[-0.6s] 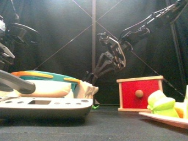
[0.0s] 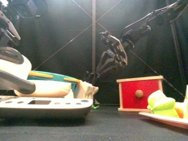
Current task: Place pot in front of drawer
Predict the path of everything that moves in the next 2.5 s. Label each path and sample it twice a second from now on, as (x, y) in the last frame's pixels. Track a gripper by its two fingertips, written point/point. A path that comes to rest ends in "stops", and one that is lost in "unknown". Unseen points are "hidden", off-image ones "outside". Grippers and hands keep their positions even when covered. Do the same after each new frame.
white pot with gray handles: (11, 69) (35, 52) (74, 53) (103, 68) (112, 87) (117, 96)
left gripper: outside (23, 42)/(26, 41) (68, 46)/(66, 46) (102, 64)/(98, 62) (113, 85)/(108, 83) (117, 87)/(112, 87)
right gripper: (94, 77)/(95, 79) (101, 67)/(104, 69) (110, 61)/(112, 64) (117, 60)/(119, 63) (118, 59)/(121, 62) (119, 59)/(121, 62)

